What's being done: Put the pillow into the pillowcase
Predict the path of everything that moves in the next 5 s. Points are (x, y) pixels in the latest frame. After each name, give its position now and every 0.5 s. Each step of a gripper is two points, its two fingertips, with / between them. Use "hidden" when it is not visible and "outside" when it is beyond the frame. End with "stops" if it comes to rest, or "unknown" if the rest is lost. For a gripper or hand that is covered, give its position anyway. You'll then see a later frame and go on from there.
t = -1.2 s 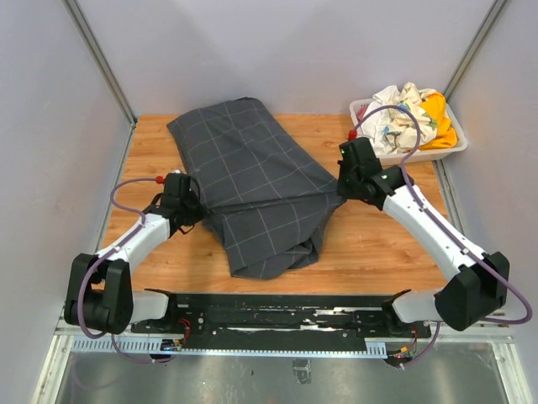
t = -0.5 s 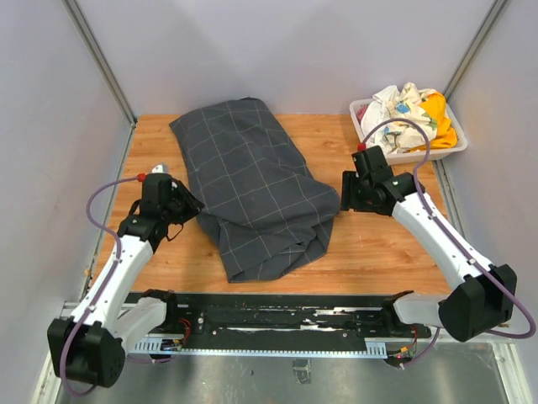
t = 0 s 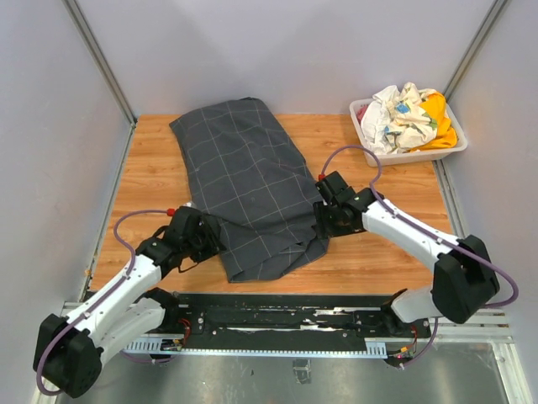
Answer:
dark grey checked pillowcase with pillow inside: (250, 186) (250, 186) (250, 187) (255, 191) (256, 193) stops
robot's left gripper: (217, 252)/(224, 248) (220, 258)/(227, 255) (220, 253)/(220, 253) (219, 256)/(219, 256) (216, 252)/(223, 248) (229, 235)/(235, 231) (223, 266)/(230, 263) (226, 254)/(233, 251) (225, 230)/(234, 225) (226, 241)/(230, 239) (220, 240)/(220, 240)
robot's right gripper: (322, 237)/(337, 234) (315, 240)/(327, 236) (332, 240)/(333, 240) (366, 244)/(369, 244) (357, 231)/(374, 234) (321, 204)/(334, 205) (317, 237)/(331, 236) (318, 244)/(334, 240) (302, 215)/(319, 210) (301, 219)/(318, 215) (301, 225)/(317, 220)

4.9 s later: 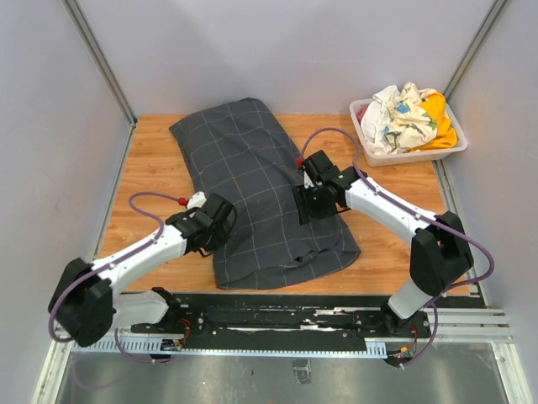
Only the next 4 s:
dark grey checked pillowcase with pillow inside: (256, 196) (256, 196) (256, 196) (256, 195) (256, 198) (252, 208) stops
robot's left gripper: (223, 241)/(223, 241) (213, 247)/(222, 241) (216, 235)/(227, 227) (223, 235)/(223, 235) (212, 243)/(212, 243) (202, 268)/(204, 265) (203, 228)/(208, 223) (210, 223)/(218, 217) (201, 193)/(227, 180)
robot's right gripper: (301, 223)/(317, 218) (300, 225)/(316, 220) (300, 225)/(316, 221) (301, 226)/(317, 221) (301, 227)/(317, 222) (301, 227)/(317, 222) (301, 227)/(317, 222) (297, 223)/(320, 217) (296, 212)/(323, 206)

